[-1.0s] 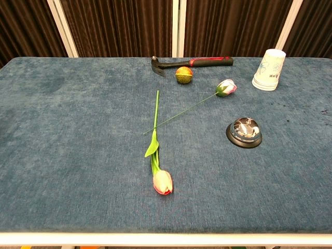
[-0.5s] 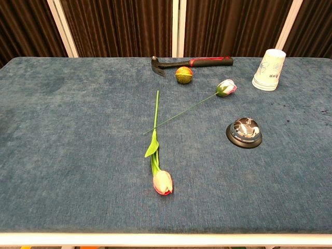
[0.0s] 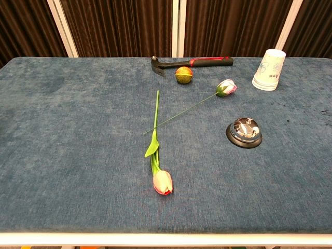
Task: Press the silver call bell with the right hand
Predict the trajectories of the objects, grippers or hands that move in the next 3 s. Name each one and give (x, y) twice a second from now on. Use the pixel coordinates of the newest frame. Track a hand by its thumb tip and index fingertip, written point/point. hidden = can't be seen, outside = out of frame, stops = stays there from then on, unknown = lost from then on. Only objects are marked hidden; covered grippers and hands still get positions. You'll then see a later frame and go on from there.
right robot hand: outside (304, 125)/(272, 104) (284, 132)/(255, 113) (275, 134)/(247, 115) (276, 138)/(247, 117) (278, 136)/(249, 117) (286, 114)/(259, 93)

